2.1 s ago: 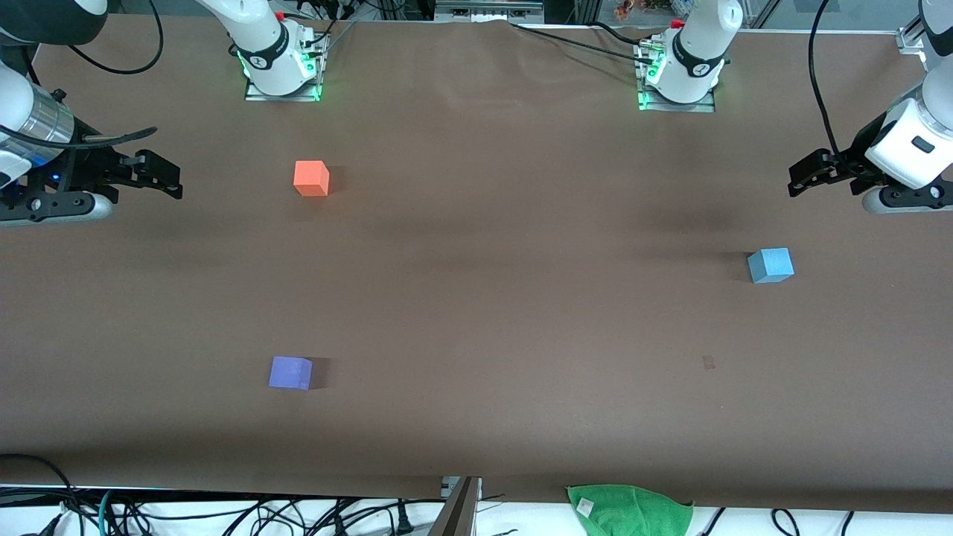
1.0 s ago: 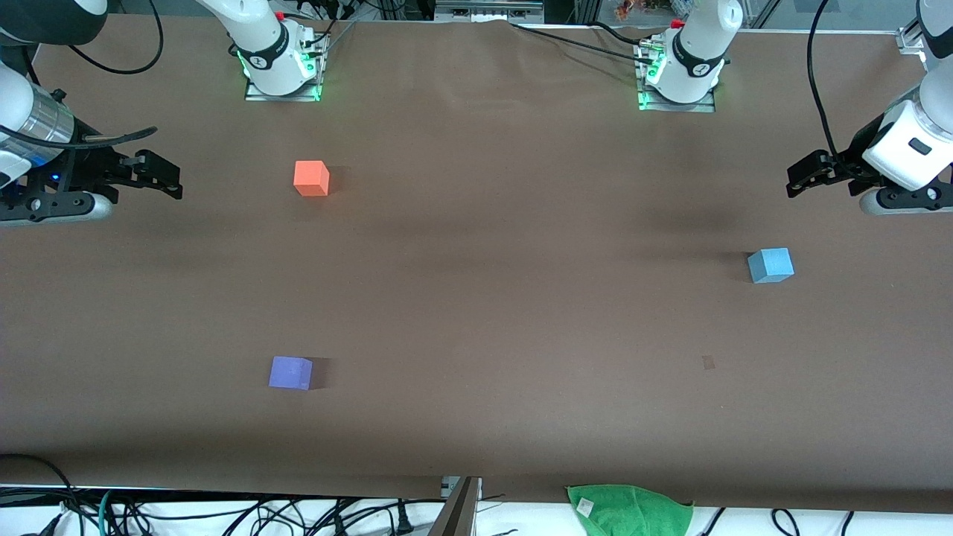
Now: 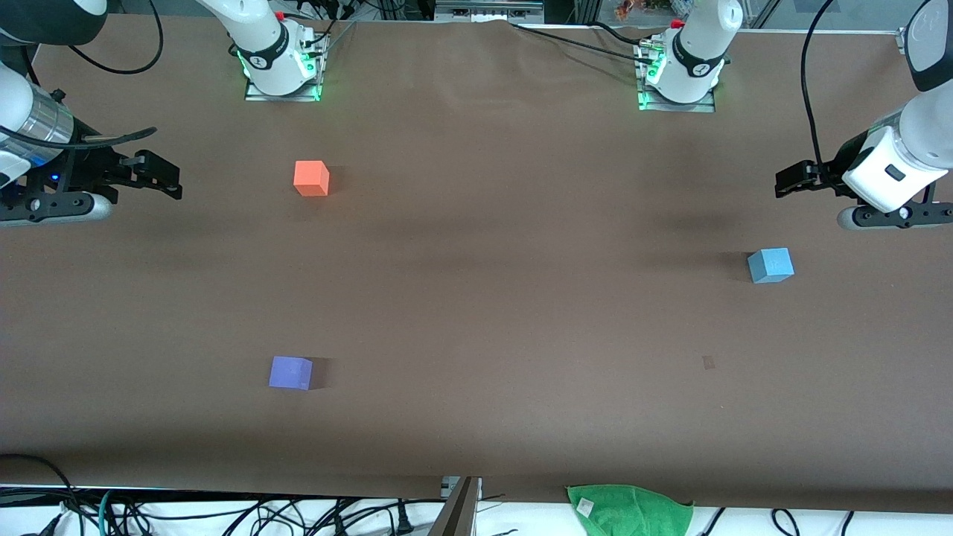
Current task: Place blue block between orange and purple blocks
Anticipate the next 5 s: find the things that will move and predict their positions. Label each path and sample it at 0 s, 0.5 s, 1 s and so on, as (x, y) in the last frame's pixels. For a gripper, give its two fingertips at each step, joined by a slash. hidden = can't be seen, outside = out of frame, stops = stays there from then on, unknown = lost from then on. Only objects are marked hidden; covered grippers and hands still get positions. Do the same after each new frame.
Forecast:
robot's left gripper: (779, 191)/(834, 189) (783, 195)/(837, 195) (804, 225)/(852, 222) (774, 269)/(817, 270) (762, 262)/(802, 264) (756, 260)/(794, 260) (757, 265)/(785, 265) (755, 268)/(780, 269) (641, 249)/(668, 248) (510, 239)/(534, 243) (483, 245)/(506, 249)

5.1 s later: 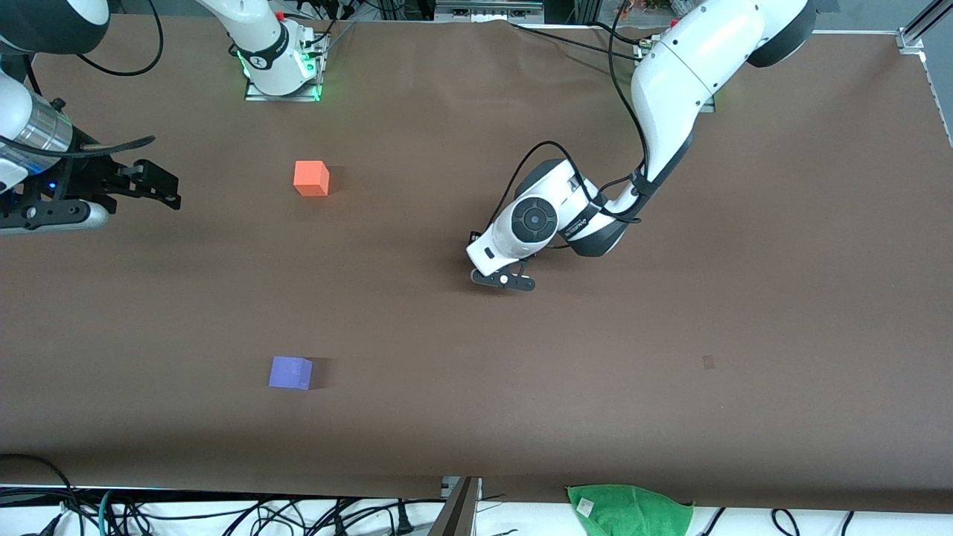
light blue block: hidden (493, 250) (493, 250) (493, 250) (493, 250) (493, 250) (493, 250) (487, 253) (476, 258) (465, 263) (383, 272)
robot's left gripper: (481, 246)/(508, 251) (512, 232)/(556, 237) (628, 232)/(681, 228) (741, 219)/(800, 214) (791, 194)/(851, 196) (782, 183)/(842, 186) (784, 183)/(843, 186) (784, 183)/(844, 186) (780, 185)/(839, 189) (765, 191)/(823, 197) (765, 192)/(823, 198)
robot's right gripper: (118, 208)/(176, 204) (146, 225)/(199, 220) (196, 245)/(243, 241) (251, 255)/(296, 251) (387, 247)/(428, 257) (464, 232)/(500, 244) (471, 237)/(506, 248) (473, 237)/(509, 247) (478, 241)/(504, 249) (461, 250)/(487, 256) (365, 267)/(394, 268)

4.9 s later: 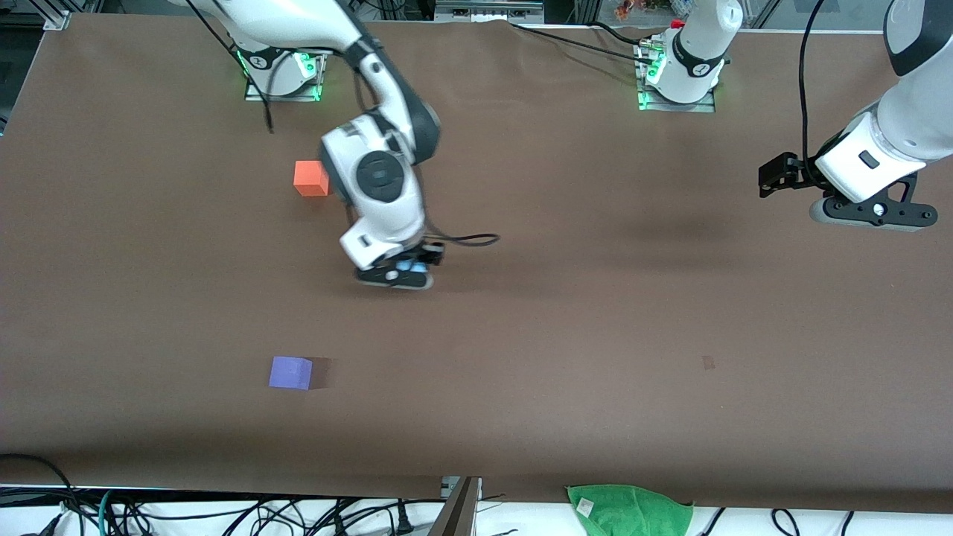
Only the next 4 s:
light blue block: (411, 270) (328, 275) (305, 275) stops
robot's left gripper: (764, 191)/(822, 198) (768, 192)/(826, 198) (778, 202)/(838, 207) (781, 201)/(842, 206) (782, 196)/(844, 201) (782, 195)/(843, 200) (782, 194)/(843, 200) (780, 193)/(841, 199) (780, 185)/(841, 191)
robot's right gripper: (394, 262)/(422, 265) (303, 269)/(331, 267) (289, 268)/(315, 267) (291, 266)/(317, 266) (286, 266)/(312, 267) (274, 272)/(313, 272) (237, 247)/(283, 241) (158, 200)/(214, 191) (132, 191)/(189, 182)

